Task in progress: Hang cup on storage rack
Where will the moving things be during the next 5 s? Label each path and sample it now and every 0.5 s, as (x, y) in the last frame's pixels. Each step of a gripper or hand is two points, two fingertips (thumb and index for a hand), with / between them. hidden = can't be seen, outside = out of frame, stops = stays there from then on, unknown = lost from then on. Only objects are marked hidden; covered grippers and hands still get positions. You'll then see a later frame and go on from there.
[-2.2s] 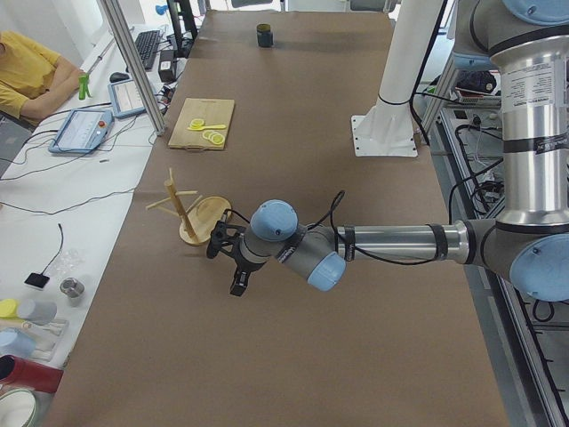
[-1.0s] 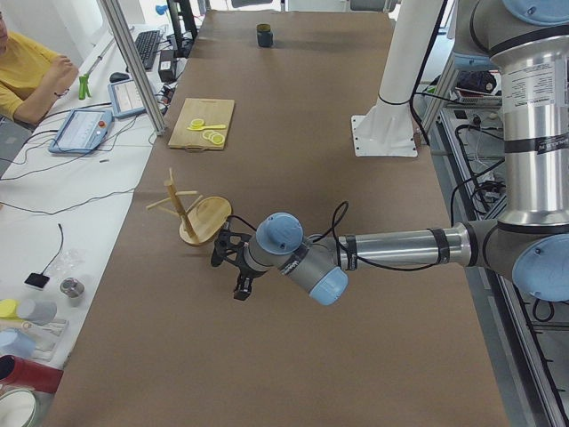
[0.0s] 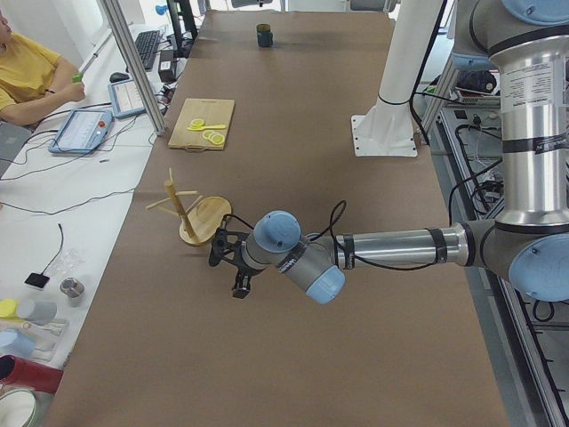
dark blue mug: (264, 36) (264, 36) (264, 36) (264, 36) (264, 36) (262, 36) (260, 36) (258, 44) (260, 70) (269, 105) (277, 117)
green-handled reacher tool: (101, 51) (51, 44) (16, 54) (10, 93) (4, 133) (5, 183) (7, 235) (8, 269) (8, 274) (7, 272) (8, 269)
hand on the left: (80, 85)/(84, 91) (50, 90)/(58, 96) (28, 100)/(37, 106) (20, 116)/(27, 123) (12, 132)/(17, 140) (12, 146)/(17, 157) (13, 160)/(20, 174) (14, 170)/(22, 185) stops
hand on the right: outside outside (36, 104)/(31, 113) (37, 101)/(35, 111) (37, 98)/(38, 109) (40, 101)/(40, 111) (43, 104)/(42, 114) stops
robot's left gripper: (235, 288)/(242, 258) (234, 286)/(240, 256) (232, 284)/(239, 253) (232, 283)/(238, 252) (232, 283)/(238, 252) (232, 283)/(238, 252) (231, 281)/(238, 250) (229, 278)/(237, 247) (226, 272)/(234, 242) stops
robot's right gripper: (260, 7)/(258, 1) (255, 24)/(252, 17) (258, 27)/(256, 20) (265, 24)/(263, 17) (266, 26)/(265, 20) (266, 28)/(265, 23) (263, 27)/(263, 27) (255, 35)/(255, 35) (258, 61)/(258, 61) (269, 99)/(270, 98) (275, 114)/(275, 113)

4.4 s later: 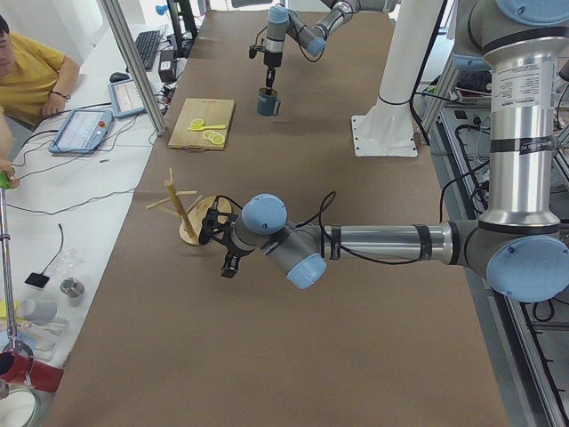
dark blue mug: (268, 102) (276, 115) (284, 126) stops
red bottle: (29, 371) (31, 365) (33, 356) (40, 323) (55, 268) (82, 181) (97, 118) (109, 63) (109, 42) (106, 28) (104, 16)
green-handled reacher tool: (7, 272) (8, 269) (9, 265) (13, 245) (19, 207) (25, 145) (32, 101) (39, 62) (49, 51) (61, 44) (72, 39)
hand on the left: (10, 171)/(18, 185) (10, 170)/(18, 183) (10, 168)/(18, 181) (8, 155)/(15, 167) (6, 147)/(12, 159) outside outside outside outside outside (38, 74)/(48, 80)
hand on the right: (44, 107)/(43, 117) (44, 107)/(43, 117) (44, 107)/(43, 116) (44, 107)/(42, 116) (44, 105)/(41, 114) (42, 101)/(40, 109) (66, 84)/(67, 92) (99, 64)/(103, 72) (103, 49)/(109, 56) (102, 36)/(110, 41) (99, 24)/(109, 29)
robot's left gripper: (225, 269)/(234, 239) (226, 268)/(234, 239) (226, 268)/(235, 239) (226, 268)/(235, 239) (228, 256)/(237, 228) (230, 201)/(242, 177) (236, 151)/(250, 132) (254, 133)/(267, 117) (279, 136)/(291, 122) (291, 136)/(302, 123) (292, 135)/(303, 123)
robot's right gripper: (267, 94)/(267, 94) (274, 112)/(274, 112) (282, 116)/(282, 116) (284, 116)/(284, 115) (278, 108)/(279, 100) (261, 77)/(262, 69) (254, 53)/(252, 46) (250, 46)/(248, 38) stops

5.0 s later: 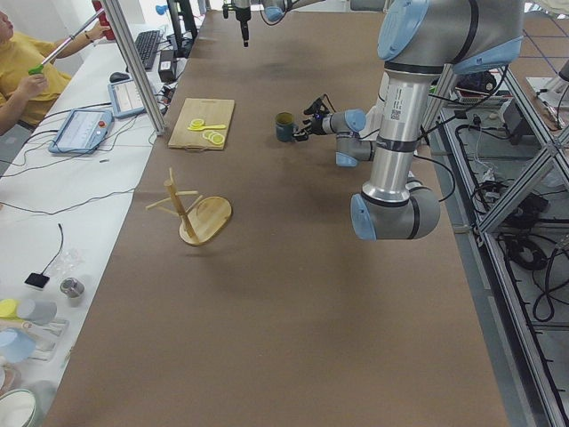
dark blue mug: (285, 127) (285, 127) (285, 127) (285, 126) (284, 125) (278, 122) (260, 118) (235, 121) (200, 136) (178, 145) (173, 146)
green-handled reacher tool: (71, 38) (81, 43) (91, 48) (97, 51) stops
hand on the left: (37, 74)/(47, 80) (48, 74)/(57, 79) (59, 74)/(66, 79) (62, 71)/(68, 75) (57, 65)/(63, 70) stops
hand on the right: (100, 23)/(110, 28) (84, 39)/(93, 42) (68, 55)/(76, 57) (58, 67)/(64, 71) (54, 76)/(57, 83) (53, 81)/(53, 91) (58, 79)/(58, 90) stops
robot's left gripper: (292, 135)/(303, 123) (292, 134)/(302, 123) (290, 136)/(299, 126) (290, 135)/(298, 126) (289, 133)/(295, 126) (289, 124)/(292, 121) (273, 115)/(275, 112) (245, 123)/(246, 118) (204, 140)/(202, 134) (190, 139)/(186, 135) (182, 137)/(177, 135)

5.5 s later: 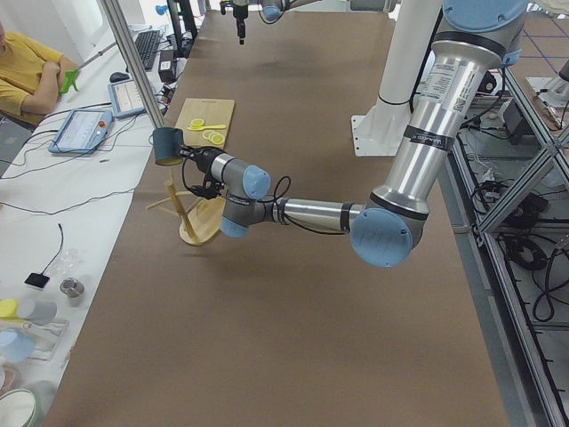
dark blue mug: (167, 146) (167, 158) (170, 166) (173, 174) (175, 178) stops
robot's left gripper: (180, 146)/(175, 145) (180, 158)/(175, 157) (185, 170)/(180, 169) (193, 172)/(179, 171) (202, 165)/(180, 161) (211, 176)/(196, 160) (214, 195)/(208, 171) (207, 218)/(210, 191) (195, 245)/(203, 217) (183, 277)/(195, 254) (174, 294)/(190, 275)
robot's right gripper: (242, 43)/(239, 35) (242, 42)/(240, 34) (242, 41)/(240, 34) (242, 40)/(240, 33) (242, 40)/(240, 32) (242, 38)/(240, 31) (242, 38)/(240, 30) (242, 25)/(241, 17) (246, 11)/(245, 3) (250, 8)/outside (252, 8)/outside

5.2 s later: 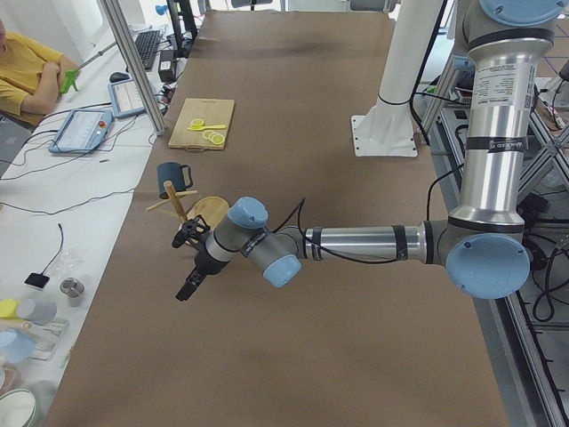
hand on the left: (56, 64)/(60, 68) (56, 64)/(60, 68) (56, 64)/(60, 68) (45, 58)/(49, 60) (25, 46)/(26, 43) (7, 35)/(5, 29) (39, 55)/(42, 55) (68, 73)/(76, 79) (71, 76)/(79, 74) stops
hand on the right: (61, 78)/(60, 89) (61, 78)/(60, 89) (61, 78)/(60, 89) (58, 83)/(57, 93) (51, 91)/(52, 101) (44, 100)/(46, 109) outside outside (39, 99)/(37, 106) stops
robot's left gripper: (179, 297)/(195, 275) (203, 279)/(212, 250) (225, 277)/(228, 246) (237, 291)/(243, 262) (238, 295)/(246, 265) (239, 296)/(246, 266) (238, 294)/(245, 265) (237, 294)/(244, 264) (237, 293)/(244, 264) (236, 292)/(244, 263) (235, 288)/(243, 259)

